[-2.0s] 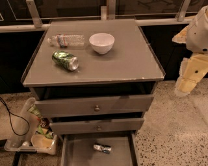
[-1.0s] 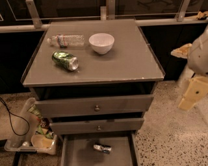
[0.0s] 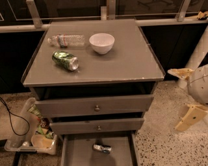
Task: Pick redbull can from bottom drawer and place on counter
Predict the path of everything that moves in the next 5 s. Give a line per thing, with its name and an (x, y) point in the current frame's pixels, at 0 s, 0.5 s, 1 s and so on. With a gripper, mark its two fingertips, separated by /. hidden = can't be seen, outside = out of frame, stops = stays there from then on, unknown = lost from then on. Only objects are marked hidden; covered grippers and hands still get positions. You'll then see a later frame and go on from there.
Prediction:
robot gripper: (168, 71)/(176, 130) (157, 80)/(161, 134) (143, 97)/(143, 143) (145, 95)/(142, 139) (146, 95)/(142, 138) (141, 98)/(138, 138) (136, 105)/(136, 143) (135, 107)/(134, 144) (131, 114)/(127, 152) (124, 124)/(119, 162) (122, 128)/(116, 165)

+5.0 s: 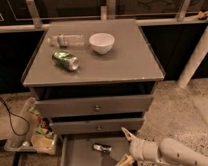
robot gripper: (122, 128)/(116, 165) (121, 129)/(116, 165) (120, 131)/(116, 164) (119, 133)/(115, 165) (118, 135)/(114, 165) (113, 136)/(110, 165) (109, 137)/(107, 165) (108, 139)/(106, 162) (107, 142)/(105, 157) (106, 145)/(104, 153) (106, 145)/(105, 153)

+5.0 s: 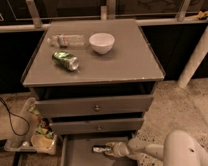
silver and blue Red Bull can: (102, 149) (103, 150) (107, 155) (112, 160) (116, 155) (118, 146) (121, 135) (123, 132) (126, 128) (140, 112) (157, 89)
robot gripper: (106, 145)/(105, 153) (106, 146)/(106, 154) (111, 150)/(111, 159) (117, 154)/(117, 165) (121, 149)/(121, 160) (123, 140)/(123, 152) (125, 128)/(125, 140) (127, 125)/(127, 138) (131, 122)/(131, 134) (146, 106)/(146, 118) (164, 83)/(163, 98)

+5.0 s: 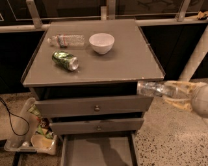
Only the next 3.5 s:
silver and blue Red Bull can: (157, 89) (159, 86) (156, 77) (148, 66) (137, 58) (132, 59) (130, 59) (128, 59)
robot gripper: (164, 83)/(163, 98) (166, 79)/(164, 94) (163, 70)/(161, 85) (155, 59)/(153, 73) (143, 51)/(142, 64) (138, 52)/(136, 64) (136, 53)/(135, 64) (134, 48)/(131, 66)

